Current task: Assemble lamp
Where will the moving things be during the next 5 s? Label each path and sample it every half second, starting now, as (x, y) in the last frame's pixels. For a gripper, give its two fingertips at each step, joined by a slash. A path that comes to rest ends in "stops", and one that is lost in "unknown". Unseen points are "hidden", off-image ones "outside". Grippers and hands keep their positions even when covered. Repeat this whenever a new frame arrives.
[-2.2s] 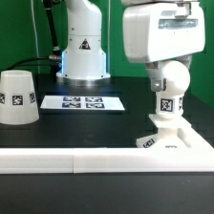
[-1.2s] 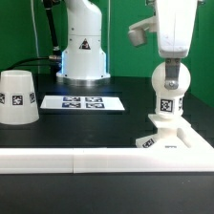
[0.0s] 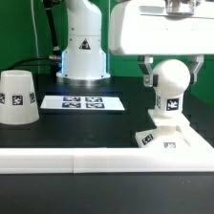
white lamp bulb: (171, 87) (169, 86) (167, 87) (167, 88) (168, 89) (172, 90) (174, 90) stops
gripper: (156, 85)/(186, 83) (151, 84)/(187, 84) (146, 85)/(184, 85) (151, 84)/(182, 87) (157, 85)/(180, 89) (167, 86)/(181, 92) (168, 85)/(186, 93) (162, 88)/(198, 90) (154, 87)/(198, 85) (155, 86)/(196, 82) (161, 87)/(191, 81)

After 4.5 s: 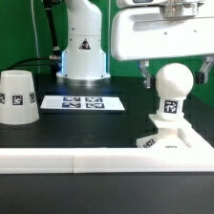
white lamp bulb: (174, 90) (174, 90) (174, 90) (173, 91) (171, 91) (170, 91) (171, 91) (169, 91) (169, 91) (169, 91) (172, 92)
gripper: (155, 86)/(196, 82) (161, 87)/(191, 81) (170, 90)/(180, 84) (172, 91)/(172, 84) (166, 90)/(172, 85) (156, 90)/(180, 86) (154, 89)/(186, 87) (151, 87)/(188, 88) (155, 86)/(188, 89) (158, 85)/(185, 90) (157, 85)/(190, 90)

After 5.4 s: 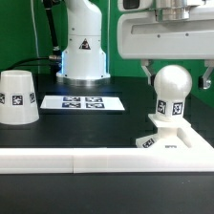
gripper: (158, 85)/(200, 86) (157, 87)/(201, 85) (158, 90)/(196, 86) (160, 92)/(188, 86) (175, 93)/(177, 88) (180, 93)/(171, 89) (176, 93)/(170, 89) (165, 92)/(172, 90) (159, 91)/(181, 91) (151, 90)/(185, 90) (150, 92)/(187, 91)

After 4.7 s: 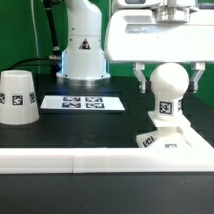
white lamp bulb: (169, 90) (168, 91) (169, 92) (171, 92) (171, 92) (170, 92) (171, 92) (168, 92) (167, 92) (172, 90) (173, 89)
gripper: (151, 92)/(187, 91) (147, 92)/(190, 91) (153, 93)/(195, 92) (163, 92)/(191, 91) (173, 86)/(187, 86) (180, 87)/(178, 87) (174, 90)/(169, 90) (173, 90)/(169, 90) (161, 89)/(172, 91) (160, 89)/(187, 90) (155, 90)/(189, 89)

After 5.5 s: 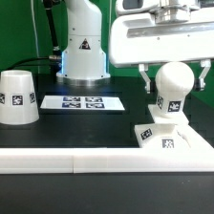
white lamp base: (164, 132) (165, 134) (166, 136) (167, 138) stops
gripper: (157, 92)/(194, 89) (163, 93)/(198, 89) (160, 94)/(200, 89) (159, 81)/(204, 75) (149, 70)/(191, 63) (149, 73)/(190, 67) (102, 78)/(139, 76) (92, 78)/(129, 76) (45, 69)/(79, 68) (25, 67)/(57, 66) (20, 68)/(50, 67)

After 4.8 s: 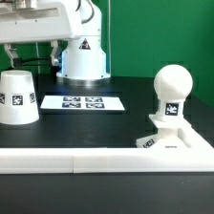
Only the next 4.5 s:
white lamp shade: (18, 98) (18, 98) (18, 98) (23, 97) (31, 95) (52, 91) (98, 75) (110, 62) (128, 40) (157, 41)
gripper: (19, 67)/(50, 66) (18, 73)/(48, 73) (18, 83)/(46, 85) (27, 84)/(37, 84) (31, 84)/(33, 84) (58, 78)/(60, 78) (114, 51)/(116, 51) (119, 45)/(122, 45) (143, 18)/(145, 17) (177, 10)/(180, 10)

